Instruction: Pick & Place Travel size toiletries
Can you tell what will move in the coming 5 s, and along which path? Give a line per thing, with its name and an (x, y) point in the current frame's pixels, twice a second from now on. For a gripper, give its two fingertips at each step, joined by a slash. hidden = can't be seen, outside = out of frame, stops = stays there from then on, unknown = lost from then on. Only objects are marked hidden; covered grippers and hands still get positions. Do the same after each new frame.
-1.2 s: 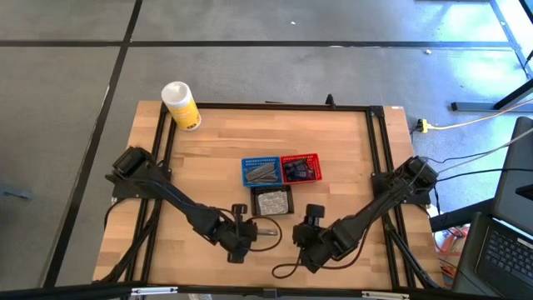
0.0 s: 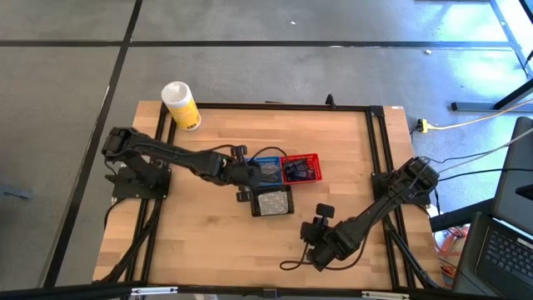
robot's left gripper: (253, 171)/(253, 171) (252, 171)/(252, 171) (256, 174)/(256, 177) (260, 170)/(260, 178) (242, 177)/(241, 182) (217, 166)/(217, 166) (205, 165)/(205, 165) (200, 163)/(200, 163) stops
robot's right gripper: (308, 232)/(310, 225) (307, 231)/(309, 225) (307, 232)/(308, 225) (300, 217)/(300, 213) (307, 196)/(307, 196) (331, 175)/(331, 175) (332, 173)/(332, 173) (331, 172)/(331, 172) (332, 170)/(332, 169) stops

